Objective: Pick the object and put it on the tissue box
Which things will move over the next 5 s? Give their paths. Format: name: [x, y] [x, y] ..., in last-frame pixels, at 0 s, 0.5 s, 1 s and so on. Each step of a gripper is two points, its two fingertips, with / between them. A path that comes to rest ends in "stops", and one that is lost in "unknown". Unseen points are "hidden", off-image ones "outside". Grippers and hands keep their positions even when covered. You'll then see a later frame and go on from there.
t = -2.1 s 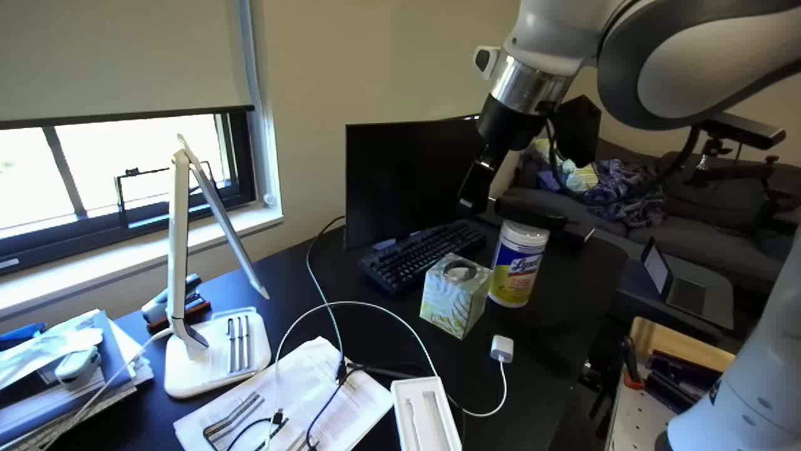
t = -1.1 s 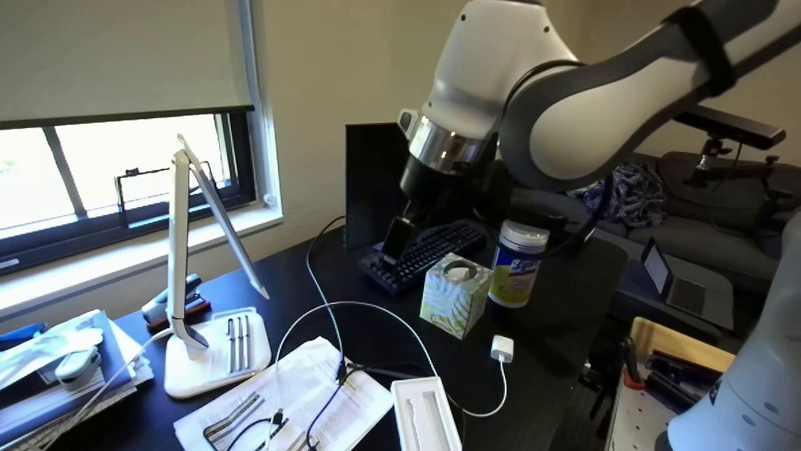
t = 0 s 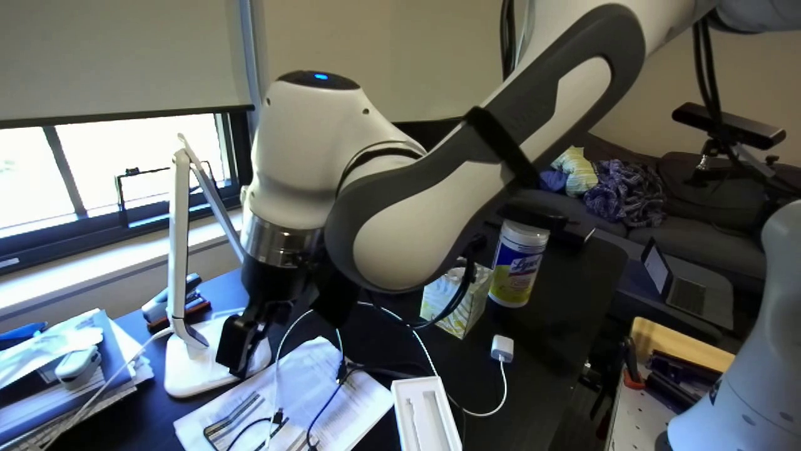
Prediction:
small clear jar: hidden hidden hidden hidden hidden hidden hidden hidden hidden [170, 433] [239, 326]
gripper: [279, 323]/[240, 370] [279, 326]/[240, 372] [255, 373]/[214, 427] [210, 417]/outside [200, 435]/outside outside outside outside outside [185, 429]/outside [252, 317]/[226, 334]

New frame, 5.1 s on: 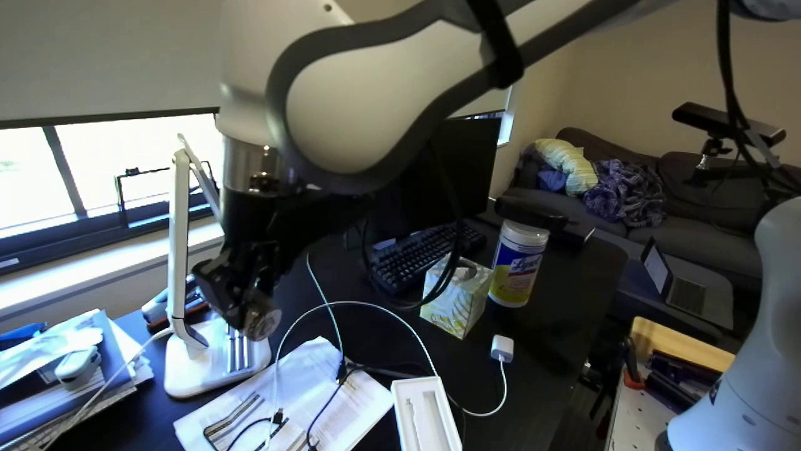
small clear jar: [249, 311] [337, 260] [371, 237] [401, 215] [440, 218] [460, 231] [456, 239] [456, 256] [460, 263] [465, 266] [468, 268]
gripper: [263, 306]/[238, 322] [348, 263]/[330, 269] [413, 233]/[400, 235] [412, 216]/[400, 218] [447, 220]/[437, 225] [470, 233]/[461, 239] [461, 240]/[452, 246] [463, 256]/[454, 263] [467, 262]/[459, 270] [473, 266]/[466, 275] [470, 256]/[463, 264]

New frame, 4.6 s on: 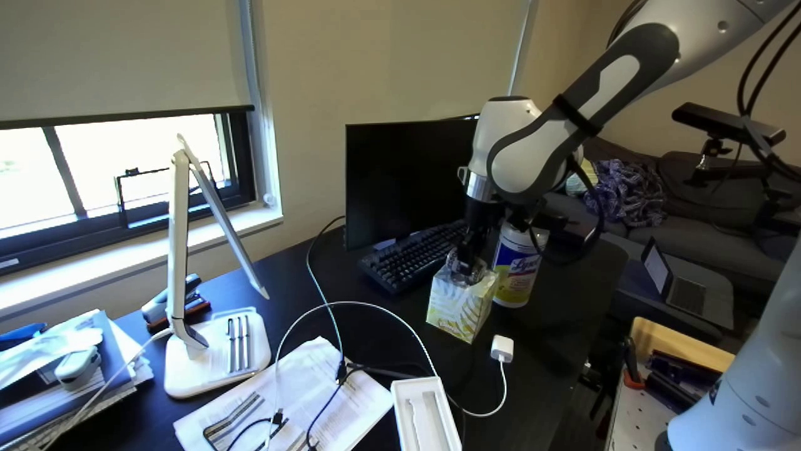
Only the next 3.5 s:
gripper: [473, 265]/[465, 273] [471, 255]/[464, 263] [482, 257]/[475, 266] [491, 264]/[484, 273] [490, 264]/[484, 273] [483, 258]/[474, 269] [485, 249]/[470, 267] [460, 207]/[440, 219]

